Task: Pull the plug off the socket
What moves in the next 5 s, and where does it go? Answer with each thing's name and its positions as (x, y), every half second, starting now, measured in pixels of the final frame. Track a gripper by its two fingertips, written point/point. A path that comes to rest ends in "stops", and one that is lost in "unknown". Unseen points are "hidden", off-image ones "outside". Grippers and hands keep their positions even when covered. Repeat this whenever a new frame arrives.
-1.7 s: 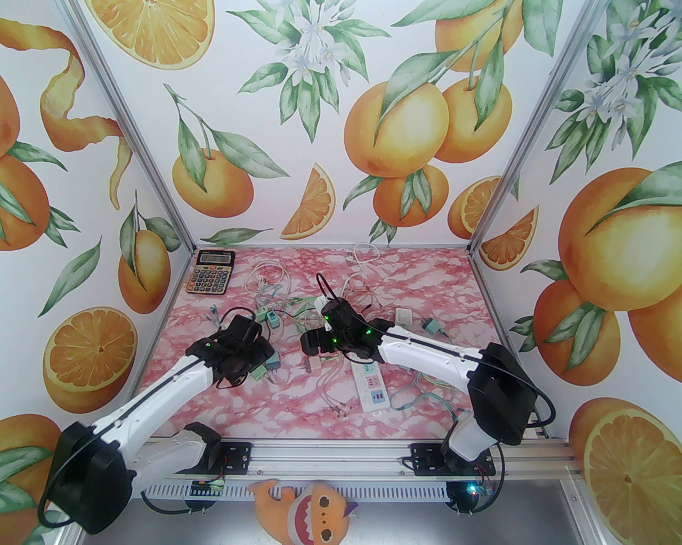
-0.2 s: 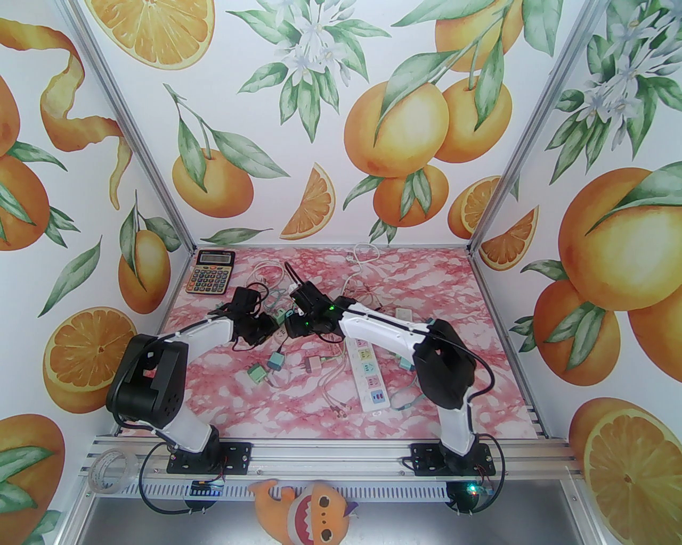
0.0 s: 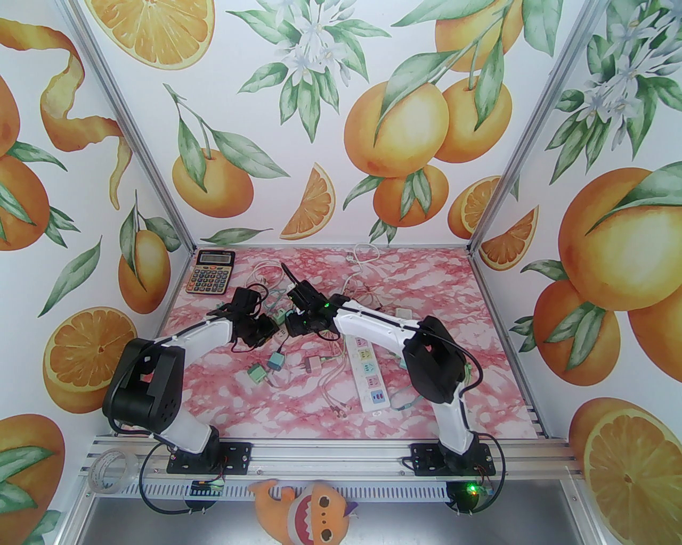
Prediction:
round pink socket: (281, 328) (281, 328) (281, 328) (282, 328) (283, 328) (284, 328) (285, 328) (287, 329) (289, 330) (292, 331) (295, 333)
left gripper: (275, 333)/(267, 320) (273, 335)/(267, 321) (275, 335)/(269, 321) (279, 334)/(272, 320) (281, 334)/(274, 320) (283, 334)/(275, 320) (284, 335)/(276, 320) (285, 335)/(277, 320) stops

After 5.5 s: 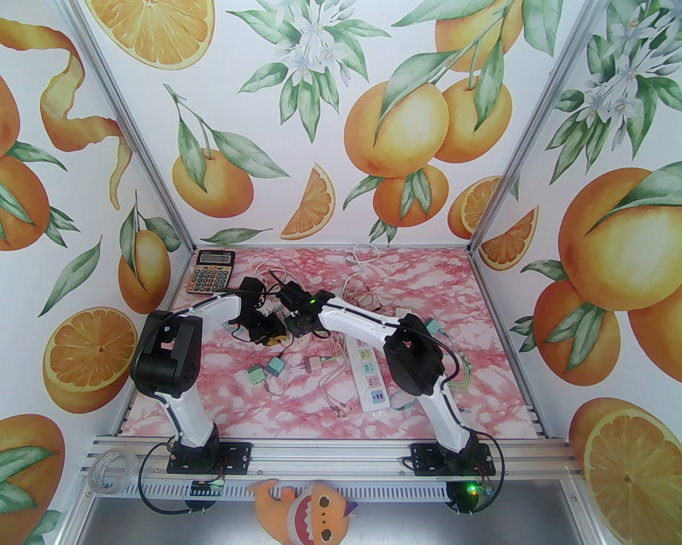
teal plug: hidden hidden hidden hidden hidden hidden hidden (313, 308) (298, 289) (293, 289) (291, 293)
left gripper: (289, 338)/(282, 323) (290, 338)/(283, 323) (291, 339)/(284, 323) (291, 340)/(285, 323) (291, 340)/(285, 323) (291, 340)/(285, 323) (291, 340)/(285, 323) (277, 337)/(274, 322) (267, 336)/(266, 321) (264, 334)/(262, 319) (262, 333)/(261, 318)
right gripper: (295, 332)/(300, 321) (295, 330)/(300, 319) (298, 329)/(302, 318) (299, 329)/(303, 318) (298, 333)/(303, 323) (297, 328)/(302, 318) (304, 327)/(308, 316) (312, 315)/(314, 305) (298, 293)/(300, 284) (293, 293)/(296, 283) (292, 297)/(296, 286)

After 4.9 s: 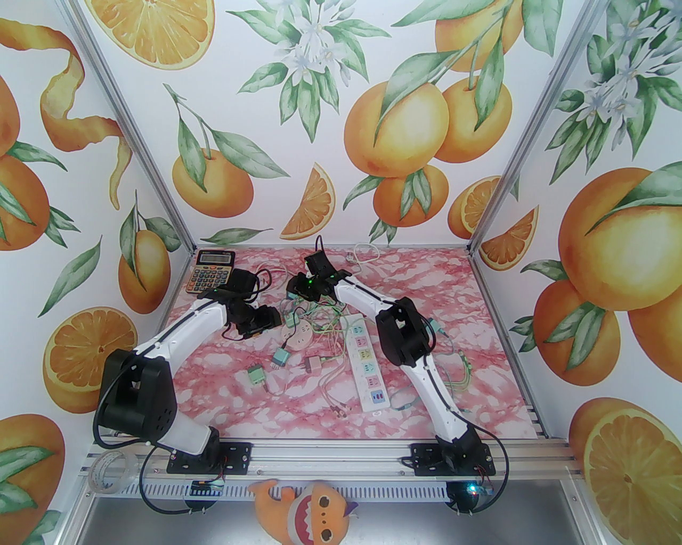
left gripper: (262, 333)/(260, 318) (267, 330)/(266, 316) (282, 324)/(284, 311) (286, 327)/(291, 314) (290, 326)/(294, 316) (292, 324)/(295, 314) (287, 326)/(289, 316) (282, 327)/(284, 317) stops
right gripper: (291, 297)/(295, 287) (298, 300)/(305, 284) (317, 308)/(323, 290) (324, 320)/(328, 302) (323, 320)/(328, 302) (321, 320)/(326, 302) (310, 330)/(316, 311) (301, 335)/(307, 317) stops

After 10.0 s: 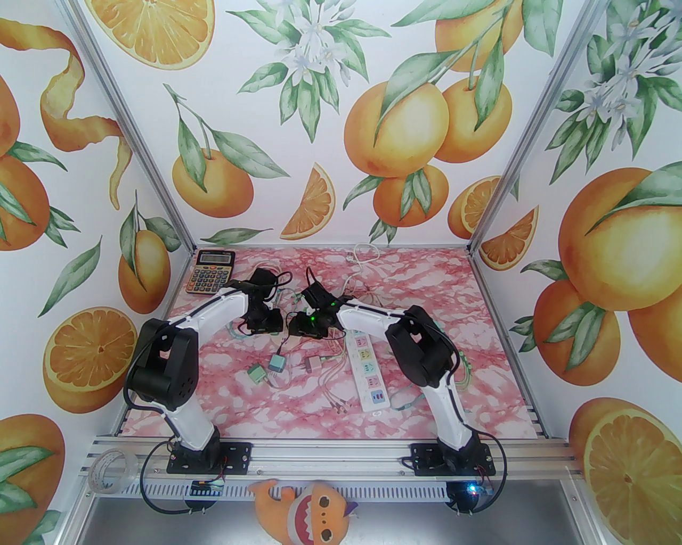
left gripper: (275, 328)/(275, 317) (279, 329)/(280, 318) (274, 328)/(274, 317) (276, 328)/(276, 318) (271, 327)/(272, 317) (250, 322)/(250, 311) (244, 316)/(244, 306) (253, 315)/(253, 305) (255, 313)/(255, 300) (249, 309)/(245, 296) (239, 308)/(224, 303)
right gripper: (292, 336)/(295, 320) (292, 335)/(295, 319) (290, 335)/(292, 319) (290, 335)/(293, 319) (291, 335)/(293, 319) (291, 336)/(293, 320) (293, 331)/(295, 315) (296, 334)/(298, 317) (298, 335)/(299, 317) (322, 330)/(327, 316) (381, 326)/(399, 321)

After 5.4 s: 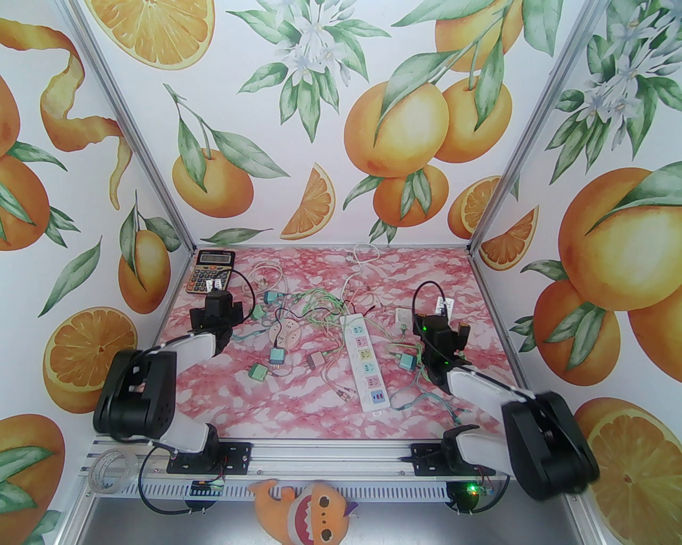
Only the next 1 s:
left gripper: (230, 308)/(207, 309) (248, 314)/(222, 308) (244, 315)/(213, 303)

